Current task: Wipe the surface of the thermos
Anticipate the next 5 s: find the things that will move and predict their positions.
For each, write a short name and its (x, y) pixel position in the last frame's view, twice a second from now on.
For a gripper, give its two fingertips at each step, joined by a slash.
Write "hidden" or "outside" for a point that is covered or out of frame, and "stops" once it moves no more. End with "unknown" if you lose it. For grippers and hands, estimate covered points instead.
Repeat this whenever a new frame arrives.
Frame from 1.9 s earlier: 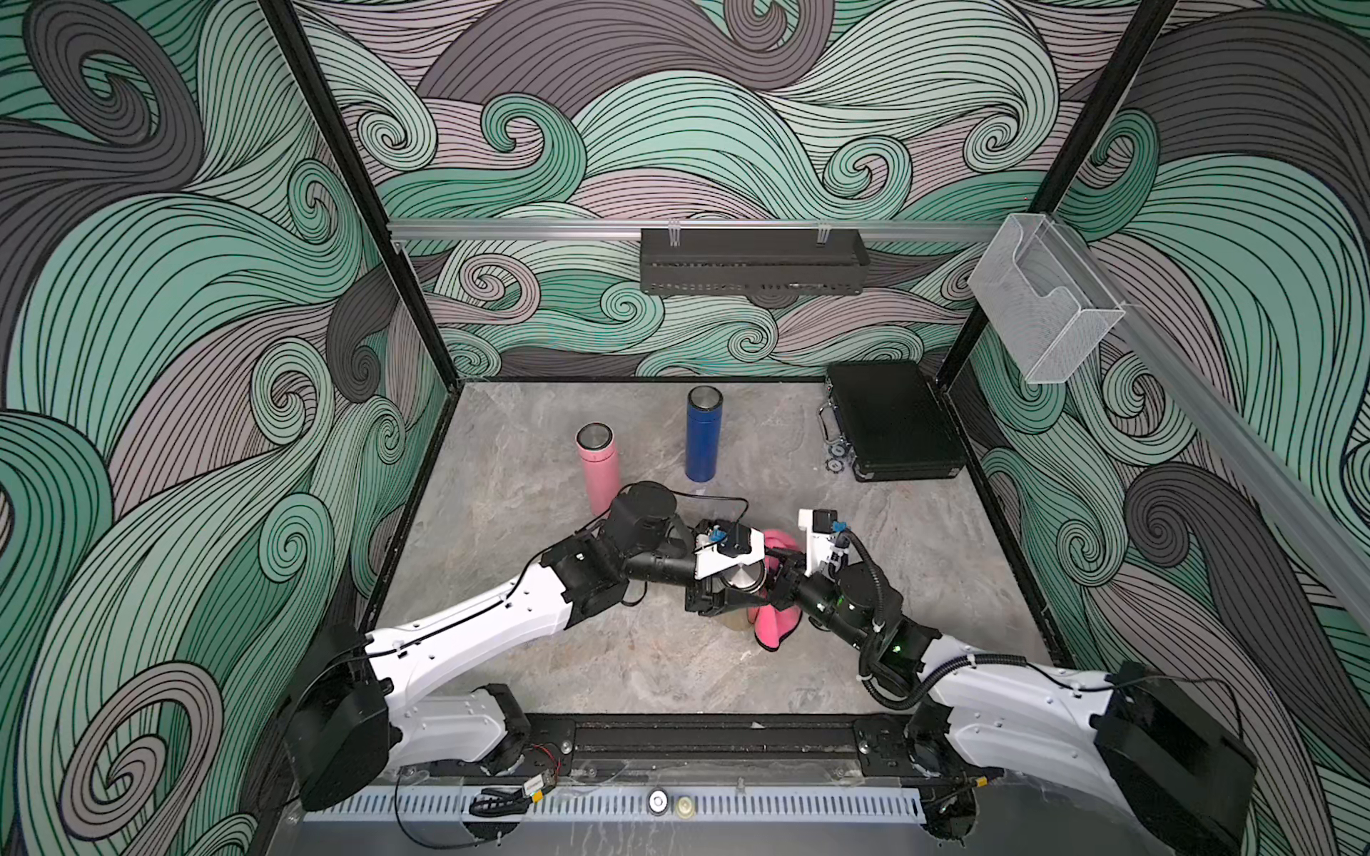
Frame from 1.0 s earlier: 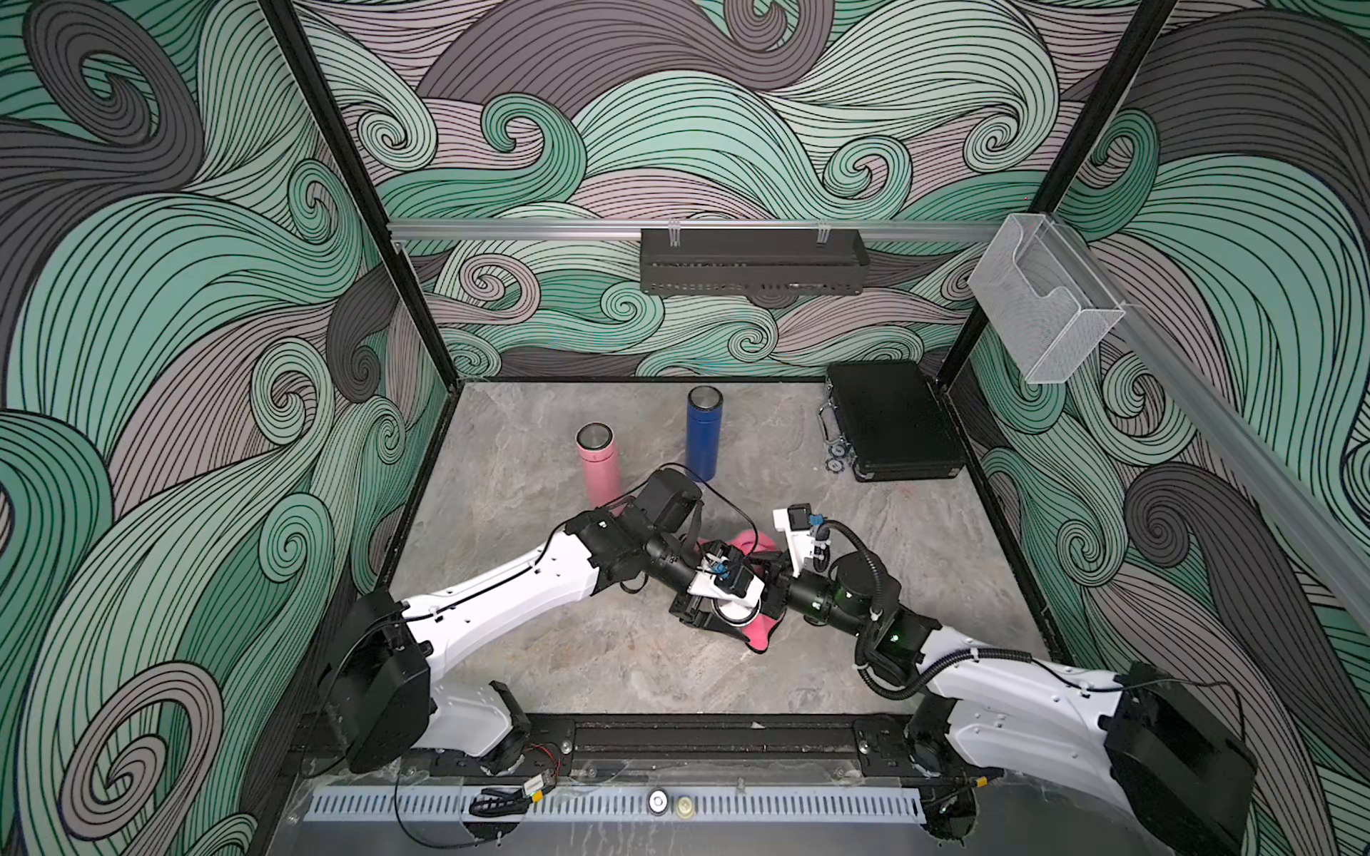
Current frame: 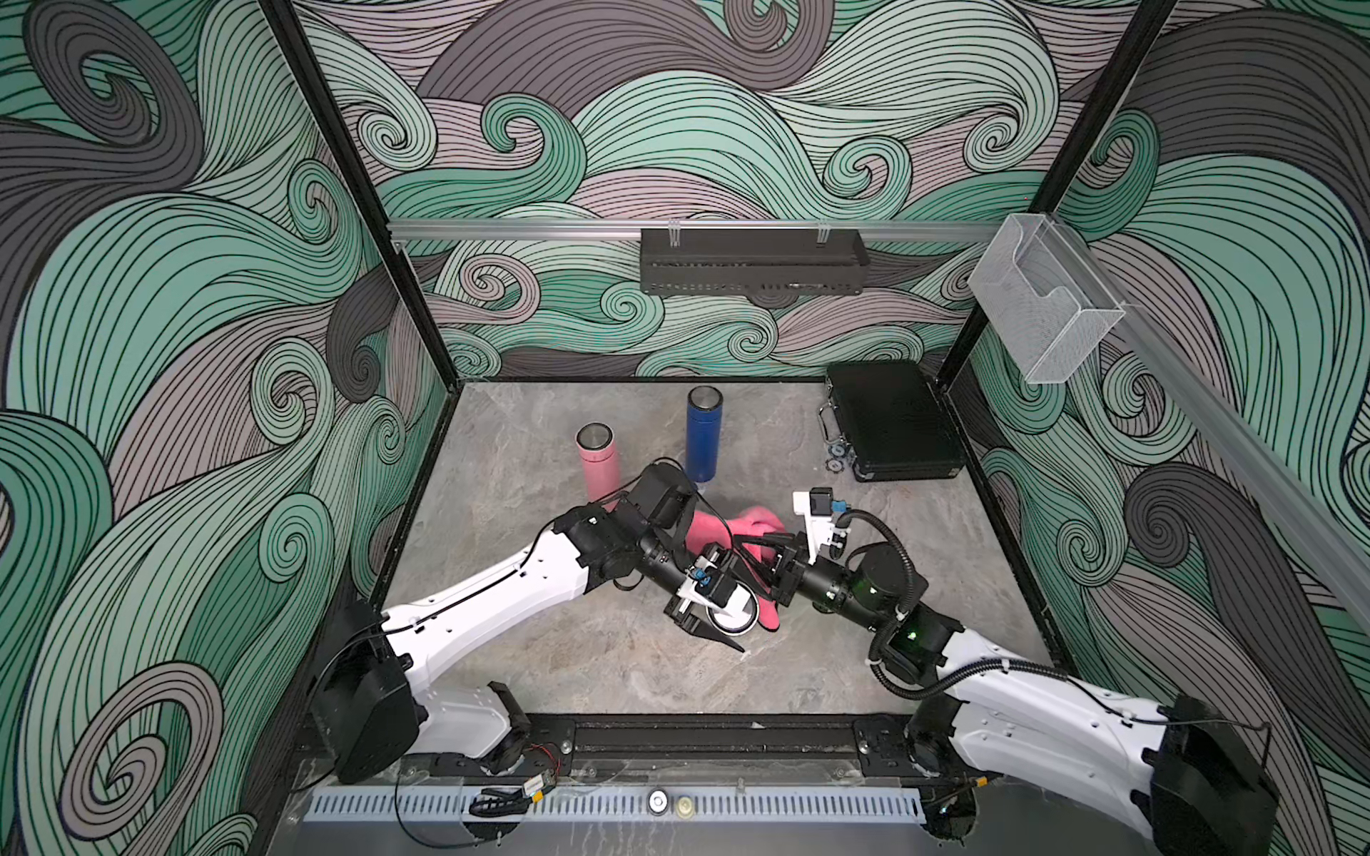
gold thermos: (730, 606) (730, 606) (730, 601) (734, 586) (717, 554) (704, 511) (713, 516) stops
pink cloth: (743, 556) (753, 578) (756, 580) (749, 554) (766, 576) (743, 599) (698, 584) (696, 588) (722, 596) stops
robot's left gripper: (768, 603)/(743, 648) (769, 602)/(745, 647) (771, 597)/(747, 642) (768, 566)/(760, 613) (731, 499)/(754, 534) (679, 462)/(720, 463) (676, 471)/(718, 461) (682, 467)/(725, 462) (690, 474)/(733, 472) (696, 464)/(740, 462) (687, 471)/(730, 464)
robot's right gripper: (733, 539)/(734, 538) (730, 557)/(731, 556) (728, 560)/(729, 559) (737, 538)/(737, 537) (747, 543)/(748, 543) (719, 578)/(720, 576) (693, 522)/(694, 521) (688, 523)/(689, 522) (715, 555)/(716, 554) (708, 523)/(709, 521) (703, 548)/(704, 547)

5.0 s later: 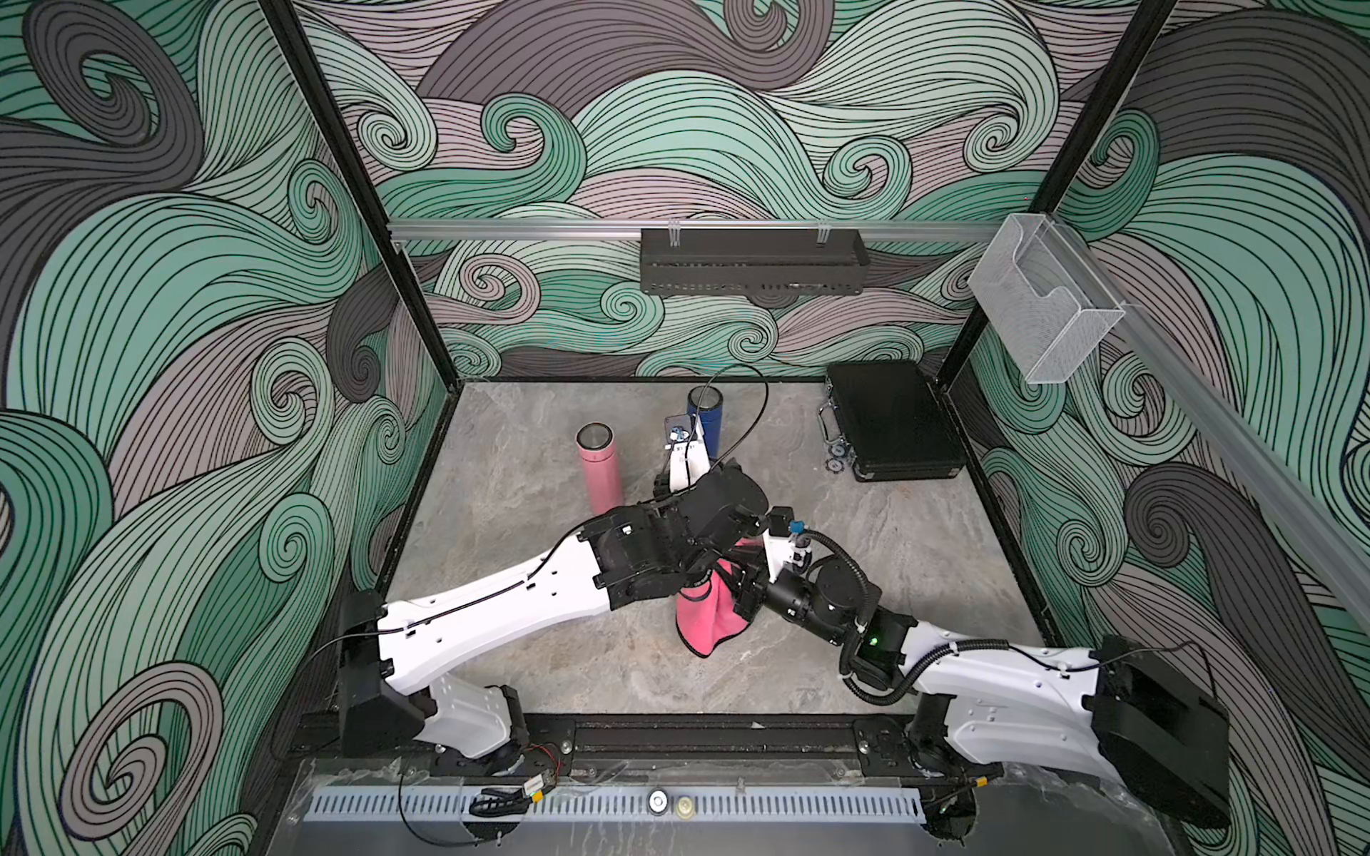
gold thermos: (717, 514) (707, 508) (698, 505) (696, 503) (693, 496) (698, 502) (709, 521) (720, 539) (726, 564) (726, 593) (734, 601)
pink cloth: (715, 595) (683, 585) (669, 586) (676, 582) (701, 581) (726, 581) (751, 582) (776, 584) (791, 581) stops
robot's left gripper: (689, 470)/(733, 464) (660, 484)/(696, 461) (645, 489)/(678, 462) (643, 487)/(676, 460) (635, 485)/(667, 456) (692, 482)/(733, 479) (720, 471)/(762, 487) (730, 481)/(768, 508) (721, 526)/(752, 556) (739, 550)/(764, 583) (750, 564)/(774, 609)
robot's right gripper: (705, 550)/(706, 549) (673, 529)/(674, 528) (663, 535)/(664, 533) (668, 530)/(669, 529) (696, 535)/(697, 534) (704, 547)/(705, 546) (729, 568)/(730, 567) (762, 554)/(763, 553) (809, 542)/(810, 542) (798, 538)/(799, 537) (794, 534)/(795, 533)

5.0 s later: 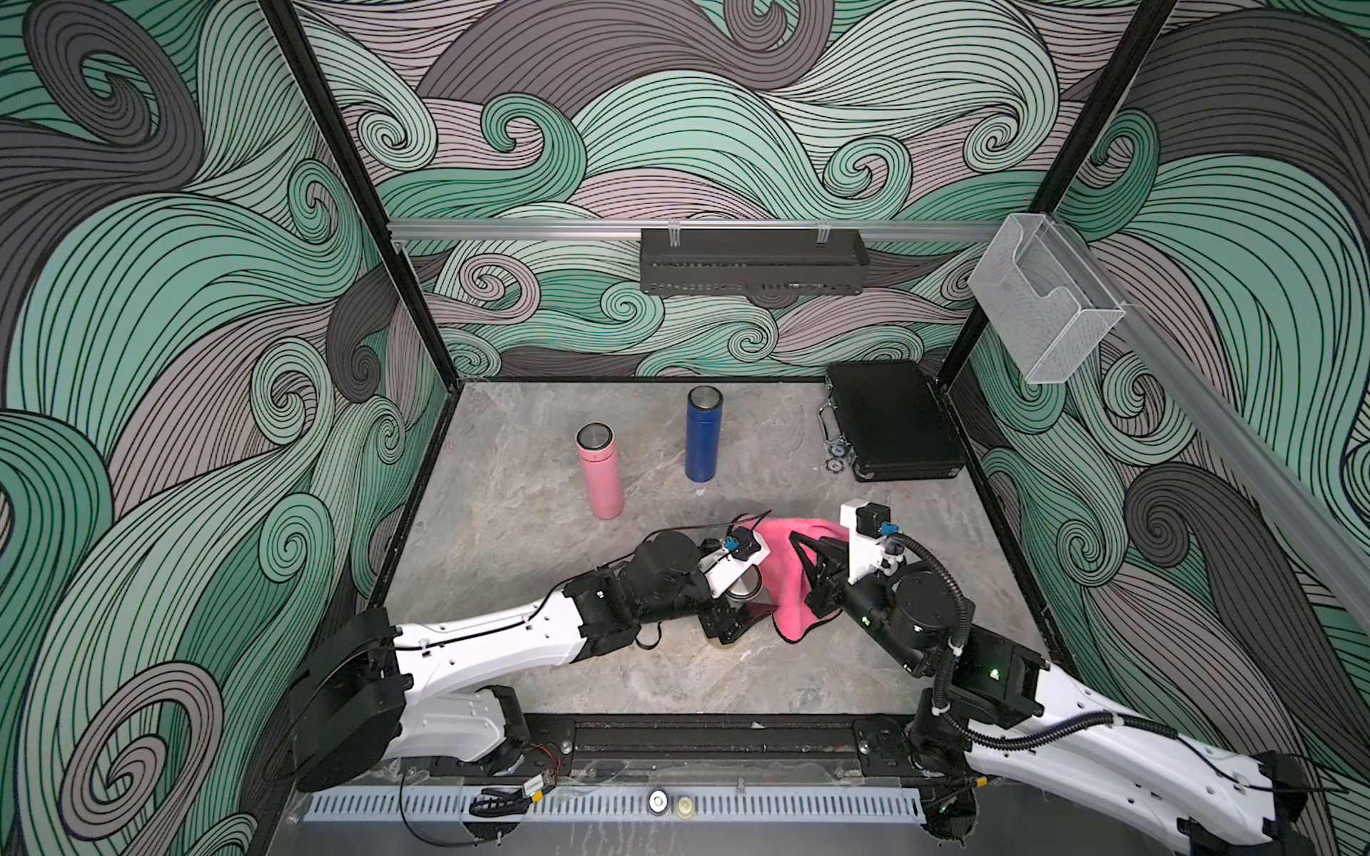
pink cloth: (796, 574) (781, 574) (794, 571) (790, 570) (787, 572) (777, 574) (750, 574) stops
robot's right gripper: (793, 534)/(794, 533) (777, 535)/(779, 534) (789, 535)/(791, 534) (785, 533)/(787, 532) (781, 534)/(783, 533) (769, 542)/(770, 541) (729, 565)/(731, 564) (753, 568)/(755, 567) (729, 581)/(730, 579) (730, 578)/(732, 577) (737, 566)/(738, 565)

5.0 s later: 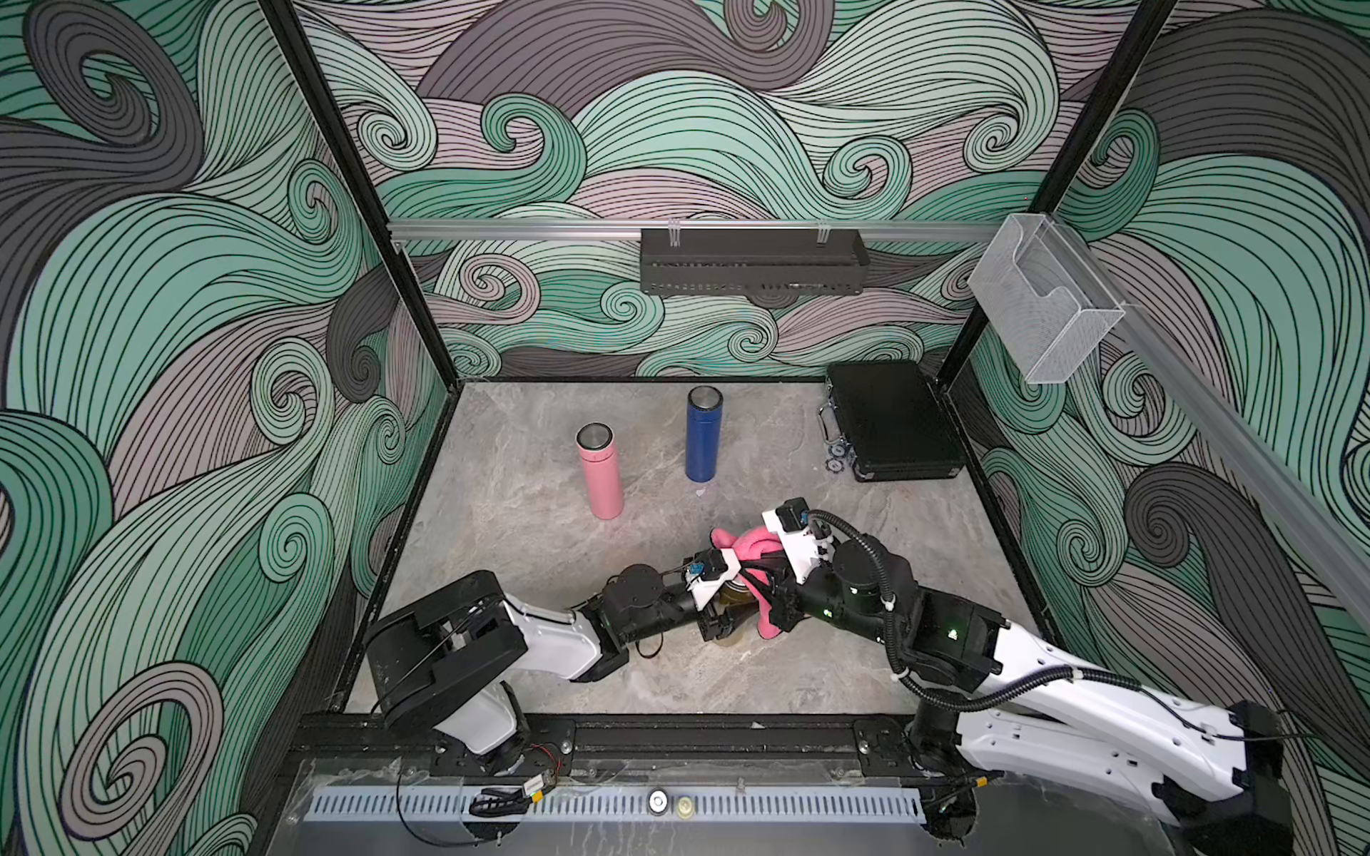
gold thermos: (732, 597) (732, 597) (733, 598) (734, 599) (734, 599) (728, 574) (717, 531) (709, 492) stops
pink cloth: (756, 574) (766, 569) (764, 568) (760, 567) (749, 567) (769, 586) (805, 616) (739, 582) (739, 588) (736, 584) (722, 594)
robot's left gripper: (751, 565)/(768, 603) (750, 564)/(767, 602) (756, 572)/(771, 613) (754, 569)/(769, 608) (755, 571)/(770, 612) (752, 569)/(768, 609) (724, 488)/(754, 523) (707, 441)/(743, 464) (722, 433)/(756, 453) stops
robot's right gripper: (737, 566)/(738, 565) (727, 543)/(729, 542) (743, 565)/(745, 564) (729, 543)/(731, 542) (731, 573)/(733, 571) (743, 560)/(745, 559) (783, 575)/(785, 575) (748, 552)/(749, 551) (739, 562)/(740, 561) (761, 554)/(762, 552) (721, 568)/(722, 566)

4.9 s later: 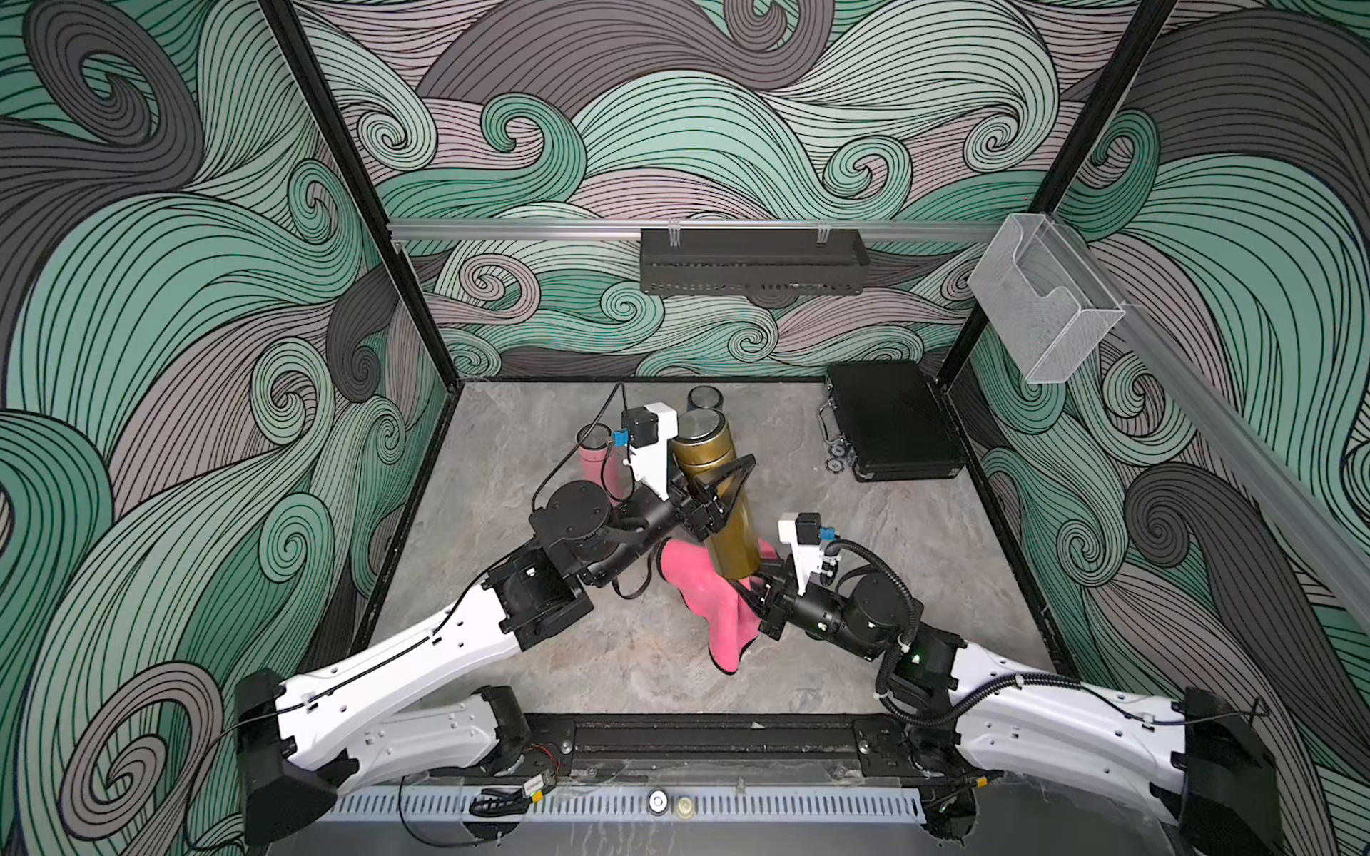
pink cloth: (719, 597) (732, 584) (713, 593) (716, 593) (720, 593) (748, 578) (746, 591) (775, 571) (845, 541) (886, 562) (881, 569)
robot's left gripper: (720, 439)/(753, 460) (718, 435)/(751, 457) (719, 432)/(752, 455) (708, 431)/(742, 454) (710, 443)/(742, 468) (705, 444)/(738, 469) (705, 445)/(738, 469) (706, 450)/(738, 475) (712, 471)/(746, 497) (717, 471)/(747, 489) (710, 486)/(739, 504)
robot's right gripper: (721, 565)/(722, 564) (728, 557)/(728, 556) (720, 556)/(721, 555) (706, 560)/(707, 558) (739, 541)/(739, 541) (766, 533)/(767, 532) (739, 564)/(740, 563) (773, 533)/(774, 533) (838, 500)/(840, 500) (890, 522)/(892, 523) (876, 529)/(878, 529)

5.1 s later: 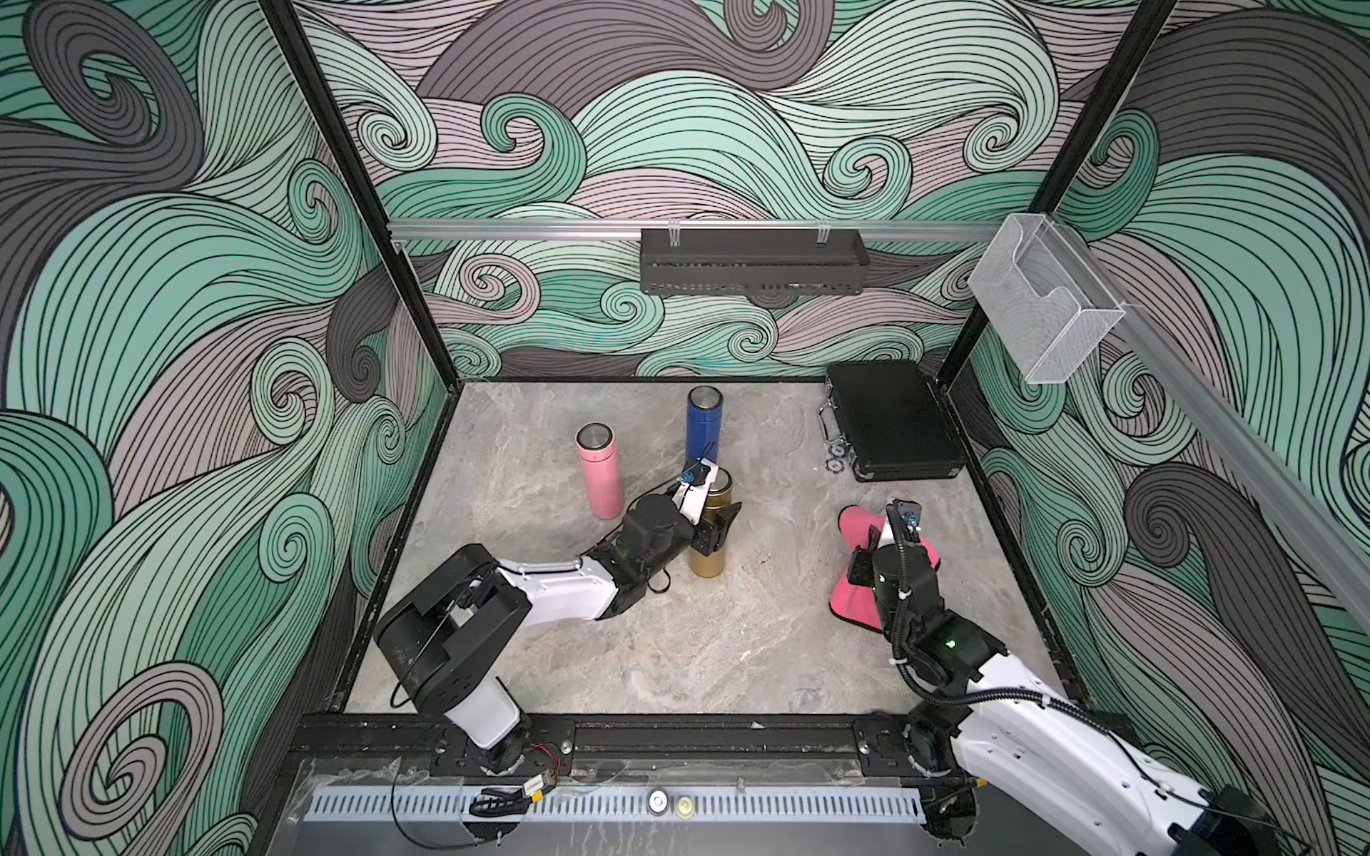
gold thermos: (709, 522) (717, 531) (694, 500) (684, 470) stops
robot's left gripper: (711, 488)/(739, 506) (719, 494)/(745, 515) (692, 468)/(721, 485) (677, 430)/(706, 443) (685, 431)/(712, 446) (676, 411)/(719, 434) (588, 400)/(645, 407) (556, 439)/(607, 436) (571, 429)/(620, 429) (588, 437)/(629, 440) (596, 436)/(626, 439)

